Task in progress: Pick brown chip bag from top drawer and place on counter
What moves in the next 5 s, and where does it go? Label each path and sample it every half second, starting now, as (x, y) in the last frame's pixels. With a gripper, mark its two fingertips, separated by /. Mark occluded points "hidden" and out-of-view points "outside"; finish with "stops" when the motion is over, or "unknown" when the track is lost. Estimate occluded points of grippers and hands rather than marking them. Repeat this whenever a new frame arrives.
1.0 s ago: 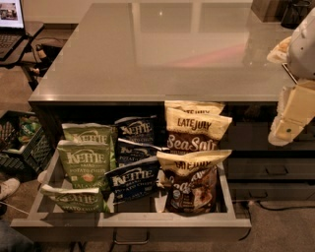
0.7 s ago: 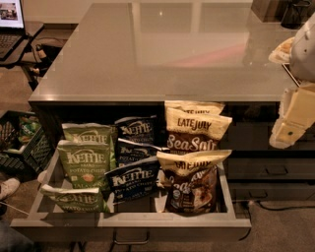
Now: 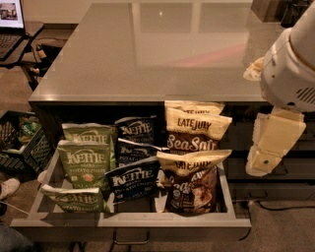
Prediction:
robot gripper: (254, 172)/(246, 76) (239, 185)/(230, 89) (220, 193)/(210, 102) (213, 198)/(204, 110) (206, 203)/(197, 119) (201, 207)/(193, 126) (202, 209)/(193, 131) (202, 210)/(194, 138) (203, 209)/(196, 149) (200, 194)/(198, 171) (199, 184)/(198, 177)

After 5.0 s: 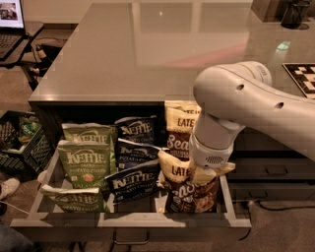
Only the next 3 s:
brown chip bag: (193, 185) (194, 182) (195, 176) (200, 163) (204, 146) (208, 131) (213, 118)
blue chip bag: (134, 181) (135, 183) (135, 184) (137, 204) (136, 208) stops
robot gripper: (199, 184)/(198, 177) (201, 180)/(200, 174) (204, 173)/(203, 167) (209, 157)/(208, 151) (214, 138)/(213, 132) (218, 122)/(217, 116) (221, 108)/(220, 101)

